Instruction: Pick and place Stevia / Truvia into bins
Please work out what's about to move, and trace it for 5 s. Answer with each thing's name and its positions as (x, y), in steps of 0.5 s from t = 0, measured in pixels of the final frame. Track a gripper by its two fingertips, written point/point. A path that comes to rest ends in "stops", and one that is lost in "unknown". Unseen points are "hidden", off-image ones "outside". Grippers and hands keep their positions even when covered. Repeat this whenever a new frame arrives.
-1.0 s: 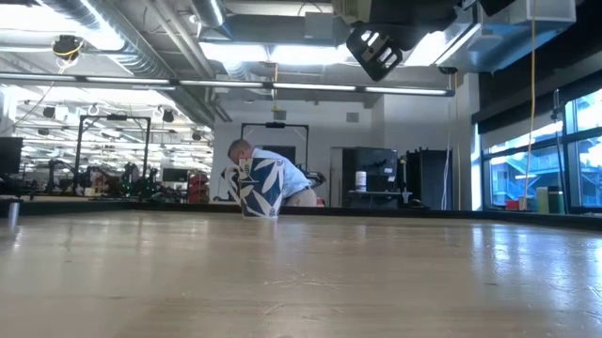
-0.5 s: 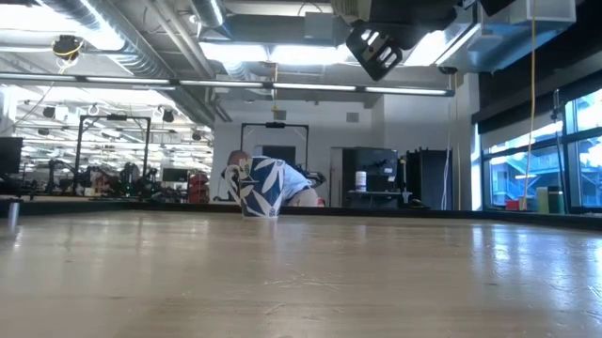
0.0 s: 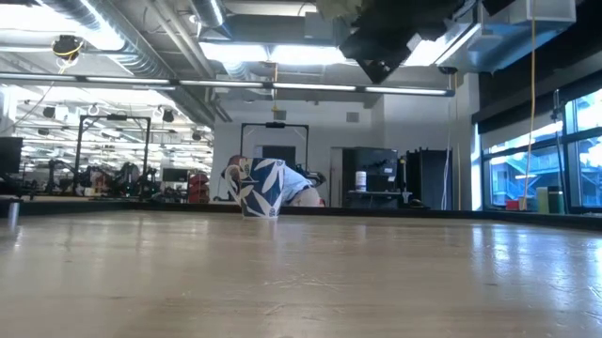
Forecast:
robot's left gripper: outside outside outside outside outside (81, 14)/(80, 7) outside outside outside (140, 27)/(139, 27) (145, 56)/(145, 56)
robot's right gripper: (364, 22)/(346, 49) (379, 4)/(360, 32) (375, 30)/(359, 52) (374, 38)/(358, 60) (377, 42)/(361, 64) (395, 15)/(378, 36) (413, 16)/(406, 33) (452, 54)/(446, 66) (479, 66)/(471, 78) (471, 78)/(463, 91) (466, 94)/(458, 106)

